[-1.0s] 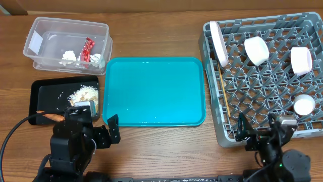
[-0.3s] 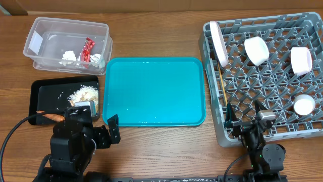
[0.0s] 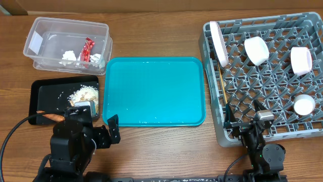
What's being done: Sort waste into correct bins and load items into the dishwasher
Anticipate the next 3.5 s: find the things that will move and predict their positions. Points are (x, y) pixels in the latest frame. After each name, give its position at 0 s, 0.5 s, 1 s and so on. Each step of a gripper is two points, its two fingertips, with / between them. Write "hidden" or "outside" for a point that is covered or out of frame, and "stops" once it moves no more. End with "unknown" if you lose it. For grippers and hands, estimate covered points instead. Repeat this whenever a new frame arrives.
robot's left gripper: (88, 119)/(117, 117) (88, 119)/(117, 117) (86, 121)/(116, 118) (88, 114)/(115, 113) (91, 107)/(118, 106) (95, 107)/(121, 108) stops

